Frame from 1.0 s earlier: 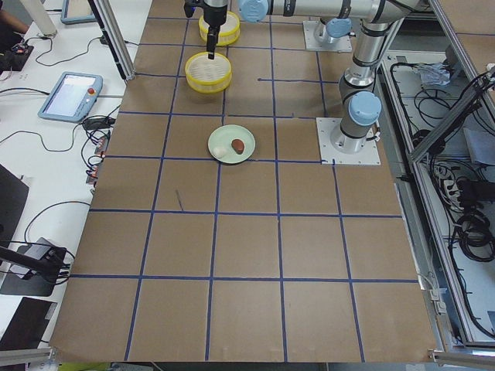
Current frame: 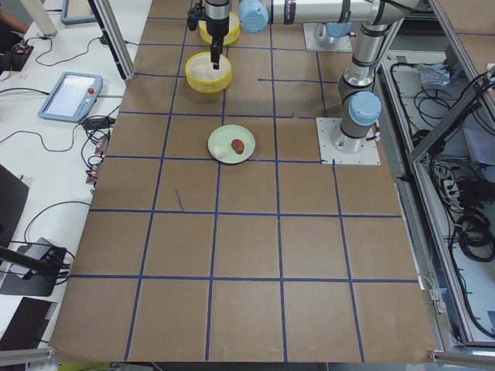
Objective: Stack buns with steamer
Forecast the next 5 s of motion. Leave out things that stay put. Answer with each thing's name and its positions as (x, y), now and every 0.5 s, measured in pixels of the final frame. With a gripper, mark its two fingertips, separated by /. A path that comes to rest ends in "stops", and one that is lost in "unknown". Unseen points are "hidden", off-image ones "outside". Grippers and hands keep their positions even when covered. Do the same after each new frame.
white bun: (220, 151) (220, 151) (220, 151) (220, 151) (219, 150) (207, 130) (206, 91) hidden hidden hidden hidden
yellow steamer tier: (219, 28) (219, 28) (219, 28) (219, 28) (219, 28) (219, 28) (219, 28) (215, 23) (208, 14) (203, 27) (199, 43)
left gripper: (216, 70)/(216, 63) (215, 108)/(215, 101) (214, 145)/(214, 138) (215, 149)/(215, 143) (215, 152)/(215, 146) (203, 131)/(204, 126) (203, 91)/(203, 86) (204, 80)/(204, 74) (205, 96)/(206, 89) (216, 124)/(221, 113) (228, 151)/(237, 136)
right gripper: outside outside outside outside (218, 11)/(217, 7) (220, 18)/(219, 13) (220, 17)/(220, 13) outside outside outside (209, 30)/(210, 27)

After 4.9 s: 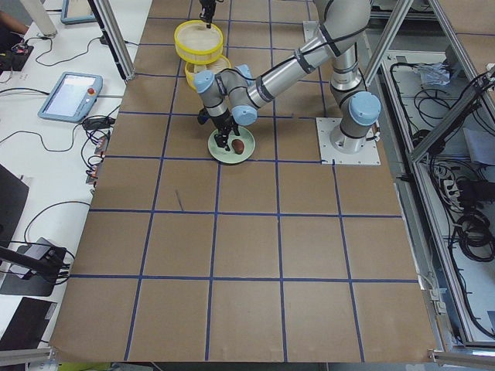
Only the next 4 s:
brown bun: (237, 146) (236, 147) hidden hidden hidden (198, 54) (201, 56) (204, 58) (205, 58)
yellow steamer tier: (199, 42) (204, 53) (205, 56) (206, 59) stops
left gripper: (227, 151)/(237, 135) (230, 151)/(237, 141) (222, 123)/(226, 115) (211, 91)/(214, 84) (202, 61)/(203, 55) (205, 55)/(205, 48) (218, 53)/(218, 46) (227, 54)/(227, 48) (230, 56)/(230, 50)
right gripper: (208, 29)/(210, 26) (213, 40)/(214, 36) outside outside outside outside outside outside outside

